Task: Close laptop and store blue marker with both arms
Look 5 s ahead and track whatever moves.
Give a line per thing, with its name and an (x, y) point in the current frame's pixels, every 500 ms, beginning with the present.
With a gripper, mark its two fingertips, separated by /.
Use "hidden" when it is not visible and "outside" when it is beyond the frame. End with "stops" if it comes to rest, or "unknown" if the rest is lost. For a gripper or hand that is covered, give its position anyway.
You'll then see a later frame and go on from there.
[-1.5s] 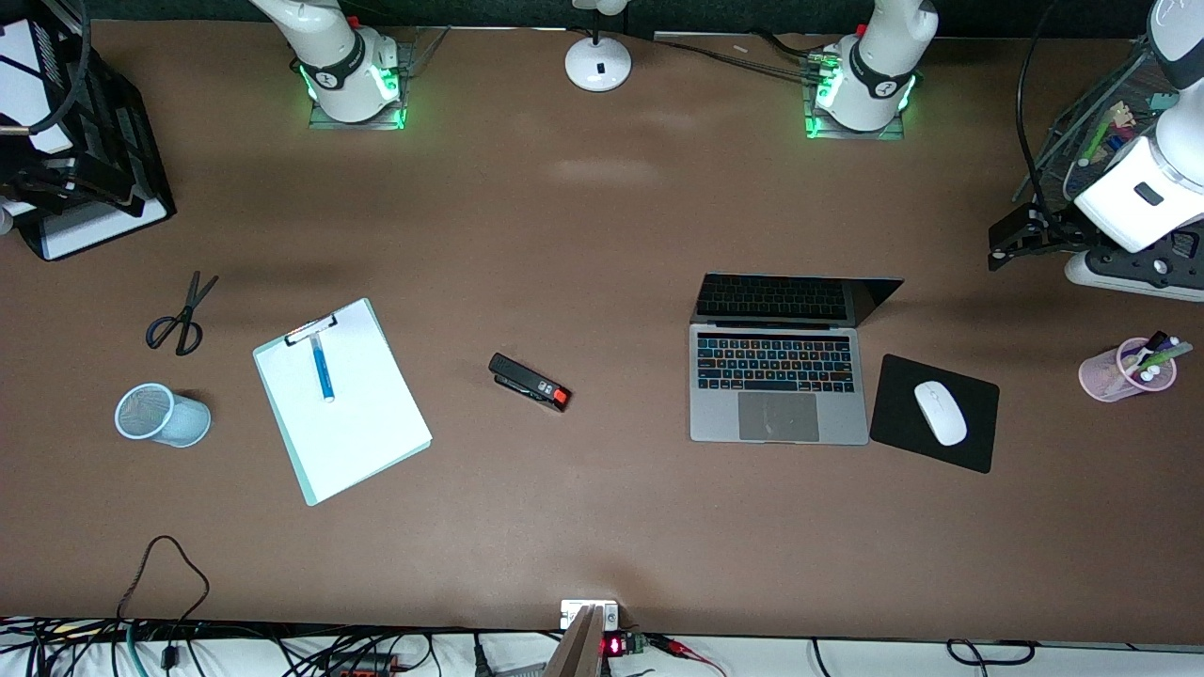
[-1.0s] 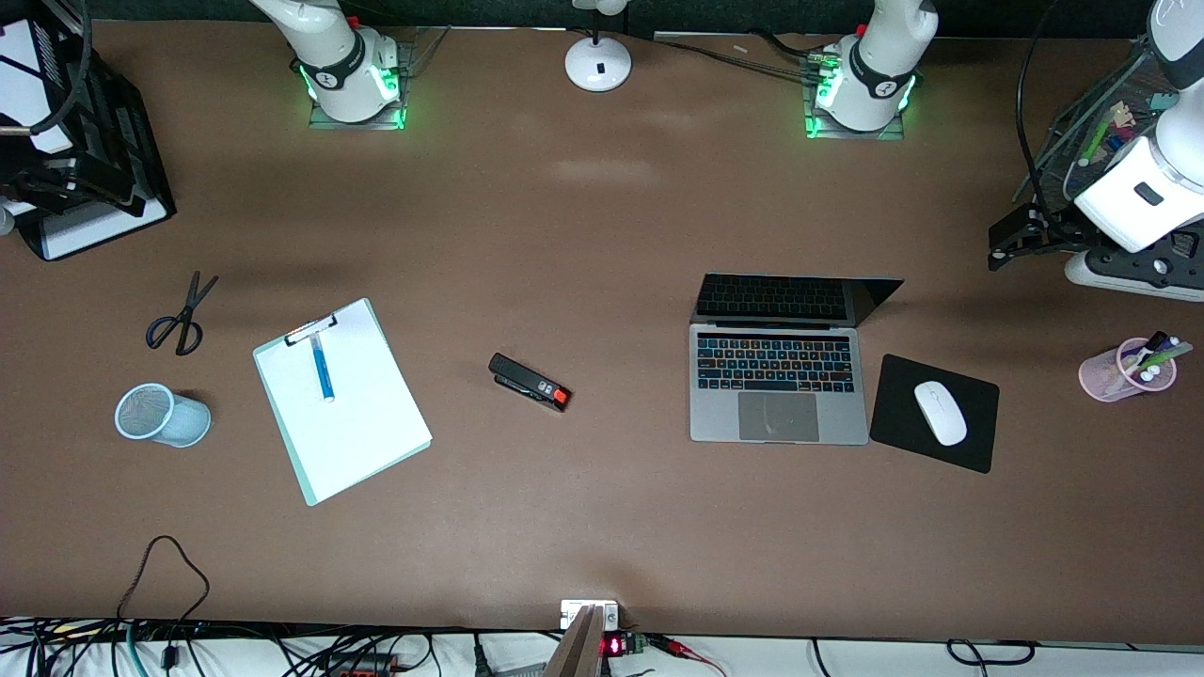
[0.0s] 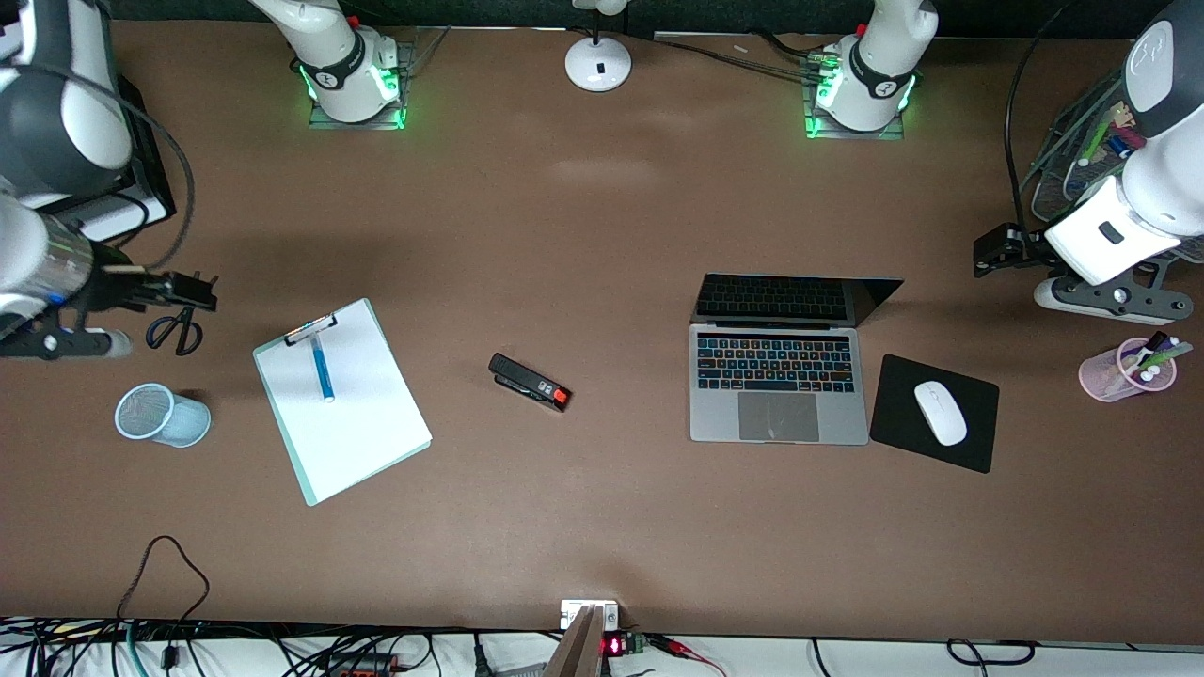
silver laptop: (781, 357) (781, 357) (781, 357) (781, 357) (781, 357) (781, 357) (780, 359) (779, 373) (779, 381) stops
robot's left gripper: (976, 270)/(1045, 281) (975, 262)/(995, 265) (955, 232)/(956, 232) (865, 218)/(866, 218) (823, 253)/(823, 253) (808, 260)/(808, 260) (804, 276)/(804, 276) (794, 303)/(795, 303) (790, 340)/(790, 340) (784, 377)/(785, 377) (778, 401)/(778, 401)
robot's right gripper: (146, 306)/(210, 305) (196, 350)/(255, 348) (256, 380)/(310, 370) (277, 399)/(328, 386) (294, 403)/(340, 387) (309, 397)/(345, 384) (311, 397)/(340, 386) (315, 396)/(332, 389) stops

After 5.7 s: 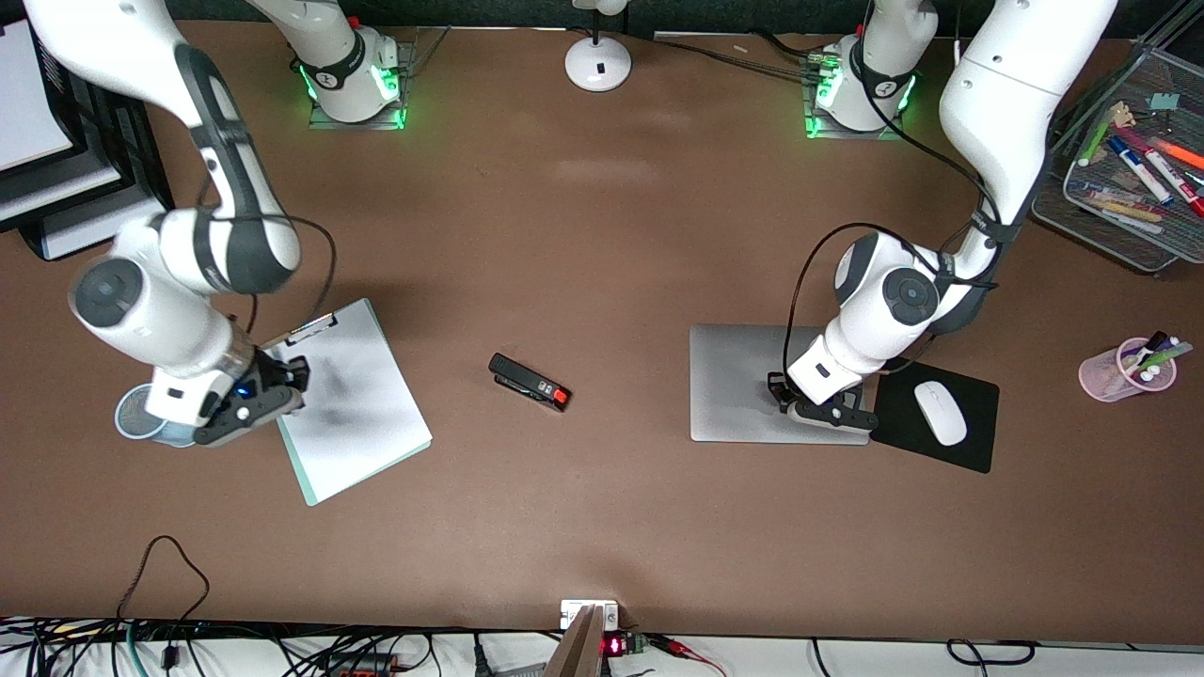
blue marker: (246, 391) (200, 388) (154, 385) (142, 383) (161, 382) (155, 380) (154, 380) (165, 383) (154, 387) (154, 392) (157, 400)
robot's left gripper: (781, 407)/(781, 407) (810, 376)/(810, 376) (827, 329)/(860, 334) (849, 284)/(915, 293) (893, 264)/(966, 275) (956, 293)/(1030, 295) (965, 253)/(1039, 255) (974, 239)/(1048, 243) (969, 237)/(1042, 241) (965, 240)/(1040, 246) (959, 241)/(1035, 247)
robot's right gripper: (286, 409)/(297, 404) (177, 408)/(188, 399) (129, 399)/(138, 388) (146, 390)/(152, 379) (179, 383)/(181, 373) (165, 371)/(167, 361) (163, 374)/(165, 364) (174, 373)/(175, 363) (159, 375)/(161, 366) (160, 382)/(162, 373) (157, 386)/(160, 375)

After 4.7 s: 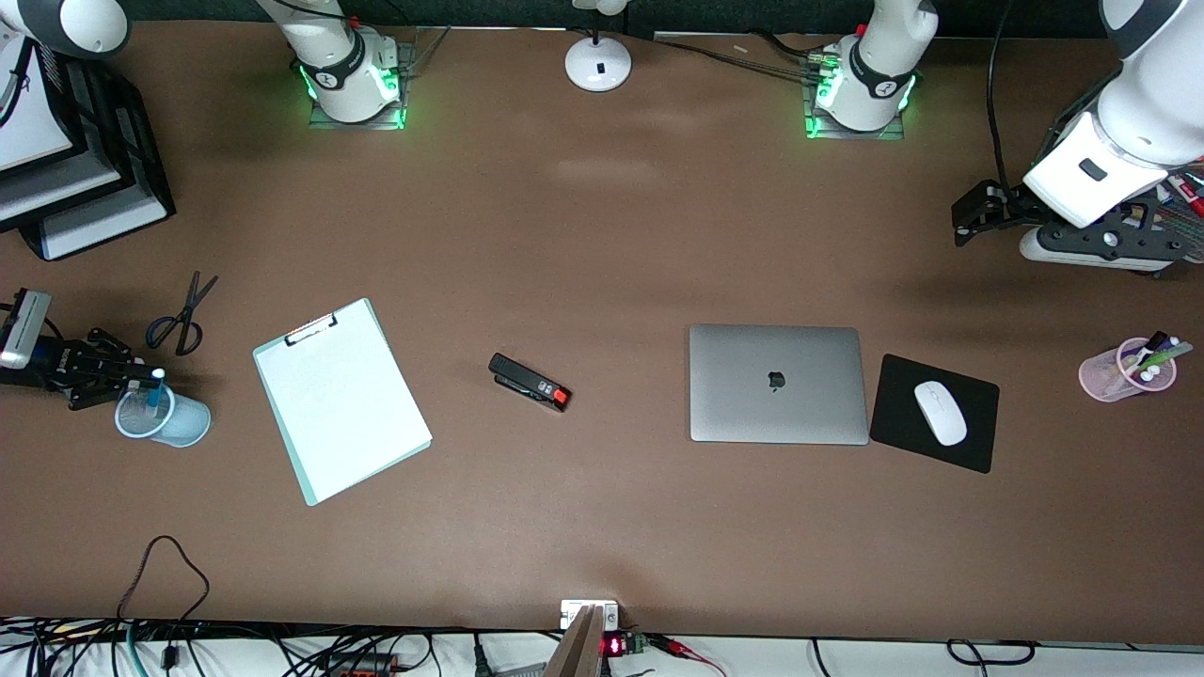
robot's right gripper: (163, 383)/(164, 374) (144, 389)/(151, 365) (105, 405)/(125, 350) (97, 397)/(120, 340) (137, 365)/(168, 318) (171, 334)/(224, 310) (135, 284)/(200, 278) (65, 250)/(138, 251) (59, 245)/(131, 247) (59, 217)/(130, 218) (60, 214)/(131, 215)

